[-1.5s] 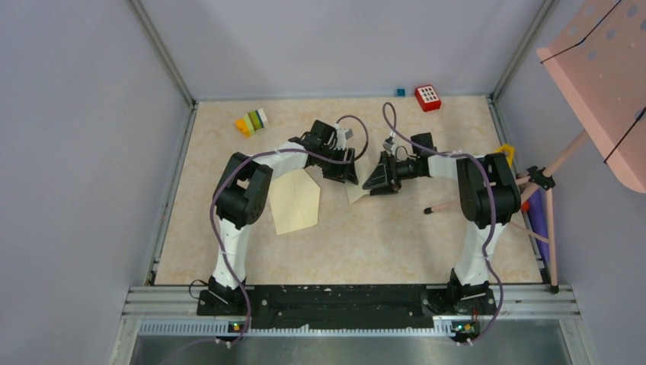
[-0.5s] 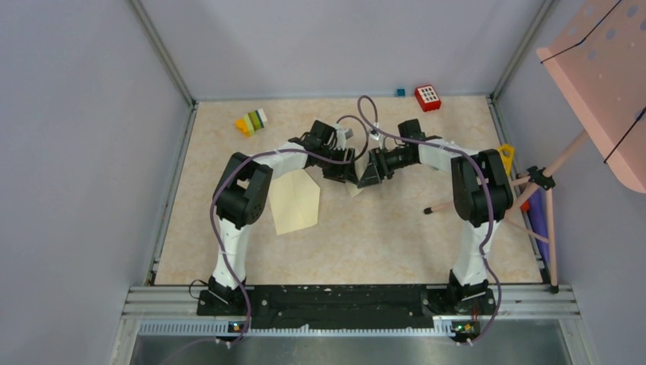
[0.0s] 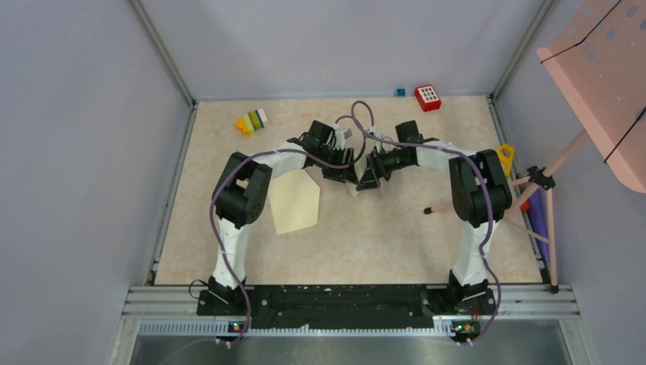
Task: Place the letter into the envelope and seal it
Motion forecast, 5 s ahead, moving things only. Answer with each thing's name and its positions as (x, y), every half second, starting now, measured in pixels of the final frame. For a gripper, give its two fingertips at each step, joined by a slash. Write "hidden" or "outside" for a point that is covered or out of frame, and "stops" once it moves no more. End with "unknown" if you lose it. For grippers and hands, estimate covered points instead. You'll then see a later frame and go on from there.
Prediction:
folded cream letter: (356, 175) (357, 172) (358, 169) (355, 166) (351, 162) (353, 168) (357, 181) (355, 185) (353, 189) (351, 188) (348, 168)
robot's left gripper: (345, 182)/(357, 183) (345, 182)/(356, 183) (344, 182)/(355, 182) (341, 184)/(351, 184) (324, 176)/(336, 174) (313, 145)/(323, 153) (321, 152)/(328, 166) (336, 152)/(339, 170) (346, 170)/(345, 188) (348, 186)/(348, 186) (336, 156)/(336, 156)
robot's right gripper: (356, 189)/(362, 181) (350, 181)/(354, 174) (352, 173)/(358, 168) (357, 167)/(359, 166) (358, 168)/(358, 168) (362, 167)/(362, 166) (372, 183)/(373, 181) (369, 182)/(369, 181) (367, 186)/(368, 186) (368, 188)/(369, 186) (385, 168)/(394, 148)

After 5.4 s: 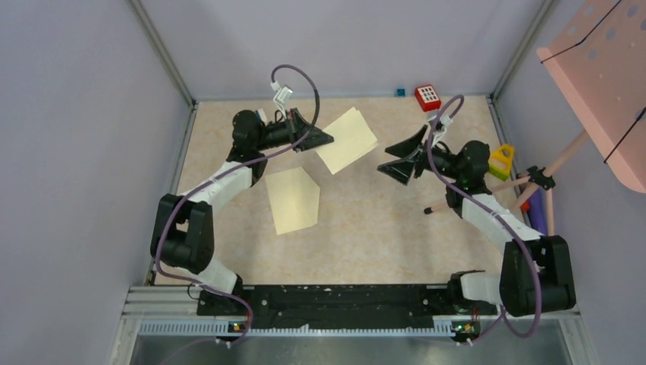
folded cream letter: (346, 140) (346, 133) (349, 137) (351, 142) (351, 143) (348, 141) (347, 144) (346, 150) (347, 154) (350, 157) (353, 161)
robot's left gripper: (333, 137)/(333, 137) (330, 132)/(330, 132) (334, 137)/(334, 137) (338, 140)/(338, 140) (341, 142)/(341, 142) (335, 141)/(335, 141) (339, 146)/(340, 146) (343, 150)/(343, 150) (343, 153)/(343, 153) (347, 157)/(347, 157) (351, 160)/(351, 160)
robot's right gripper: (378, 166)/(384, 149) (358, 164)/(360, 150) (355, 157)/(354, 141) (347, 153)/(345, 139) (346, 146)/(344, 133) (344, 144)/(343, 134) (339, 140)/(341, 133) (338, 140)/(339, 134) (352, 141)/(352, 131) (351, 154)/(352, 141) (343, 154)/(342, 142)

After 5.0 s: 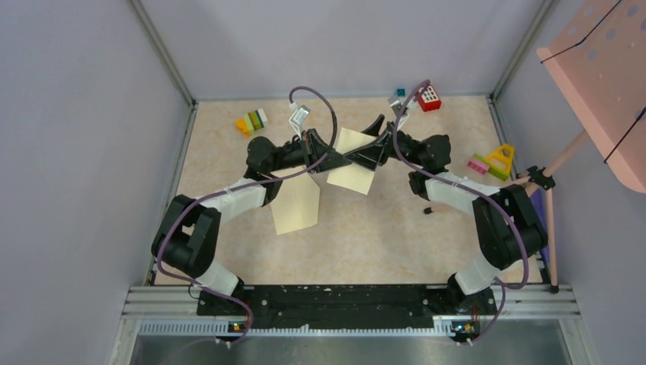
folded cream letter: (353, 161) (350, 159) (347, 156) (349, 153) (356, 154) (358, 164) (358, 169) (361, 166) (364, 165) stops
robot's left gripper: (351, 160)/(351, 160) (350, 159)/(350, 159) (344, 152)/(344, 152) (345, 151)/(345, 151) (344, 152)/(345, 154) (342, 148)/(342, 151) (342, 149)/(342, 149) (340, 148)/(341, 151) (348, 159)/(348, 159) stops
robot's right gripper: (343, 154)/(342, 143) (343, 155)/(343, 144) (351, 155)/(351, 143) (350, 152)/(351, 146) (357, 149)/(357, 148) (360, 163)/(360, 163) (360, 168)/(360, 162) (362, 164)/(362, 164) (366, 159)/(366, 158) stops

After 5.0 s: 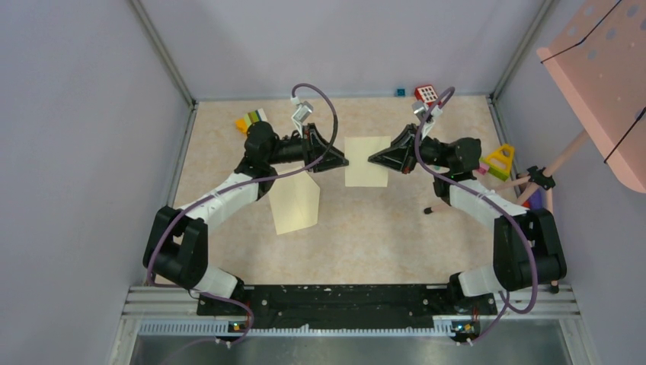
folded cream letter: (366, 161) (368, 159) (372, 154) (374, 150) (377, 148) (379, 145) (379, 147) (374, 154) (371, 159) (369, 162) (367, 163)
robot's left gripper: (348, 157)/(349, 161) (353, 163)/(353, 163) (354, 166)/(354, 166) (355, 168)/(355, 168) (356, 170)/(357, 172) (358, 171)/(358, 173) (357, 166)/(357, 171) (355, 151)/(356, 157) (358, 155)/(358, 155) stops
robot's right gripper: (369, 156)/(369, 156) (371, 152)/(371, 152) (374, 148)/(374, 147) (377, 144)/(377, 144) (379, 141)/(379, 141) (382, 139)/(382, 139) (383, 139)/(383, 139) (377, 148)/(377, 148) (369, 154)/(369, 154) (371, 163)/(369, 154) (370, 168)/(369, 161)

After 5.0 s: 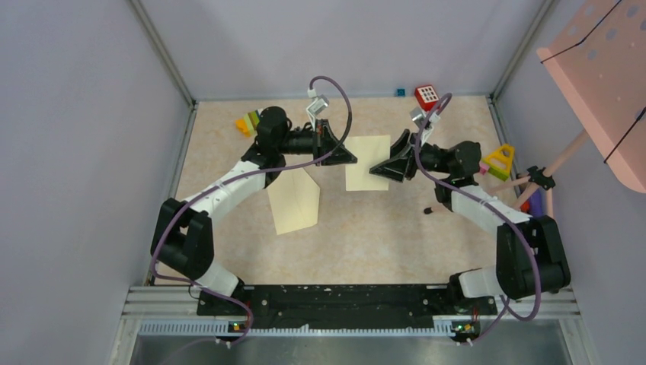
folded cream letter: (367, 163) (371, 159) (385, 146) (390, 143) (392, 142) (389, 146) (378, 159) (363, 177) (358, 184) stops
cream envelope with pointed flap: (294, 201) (294, 201) (294, 201) (294, 201) (296, 200) (311, 199) (329, 198) (336, 195) stops
robot's left gripper: (357, 158)/(357, 158) (347, 147)/(348, 155) (277, 146)/(294, 156) (256, 181)/(275, 185) (268, 201)/(288, 197) (284, 200)/(299, 191) (304, 199)/(317, 191) (314, 190)/(327, 185) stops
robot's right gripper: (370, 168)/(369, 161) (373, 162)/(373, 162) (386, 148)/(387, 148) (391, 144)/(392, 144) (392, 143)/(392, 143) (391, 144)/(392, 144) (380, 160)/(380, 160) (360, 178)/(361, 178) (360, 186)/(361, 186) stops

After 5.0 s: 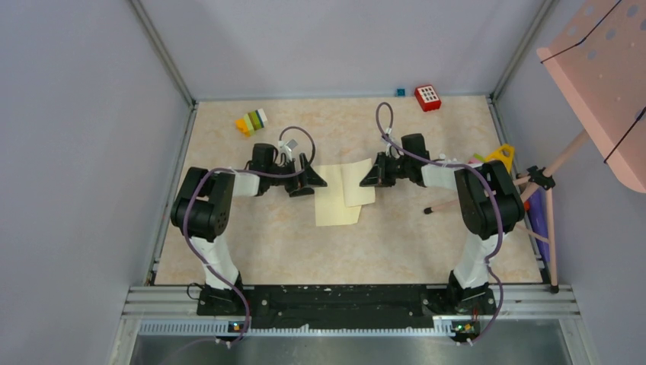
folded cream letter: (357, 182) (357, 184) (358, 191) (357, 193) (356, 193) (349, 191) (346, 189) (348, 185) stops
robot's left gripper: (314, 192)/(327, 184) (314, 193)/(326, 185) (313, 194)/(326, 185) (314, 194)/(326, 185) (315, 194)/(327, 185) (315, 195)/(327, 186) (315, 195)/(327, 186) (313, 193)/(326, 185) (311, 186)/(325, 179) (321, 179)/(334, 170) (324, 176)/(339, 170)
robot's right gripper: (361, 184)/(361, 184) (359, 185)/(359, 185) (360, 193)/(360, 193) (359, 198)/(360, 198) (356, 194)/(357, 195) (350, 194)/(350, 194) (345, 191)/(345, 191) (338, 189)/(347, 189) (343, 186)/(353, 186) stops

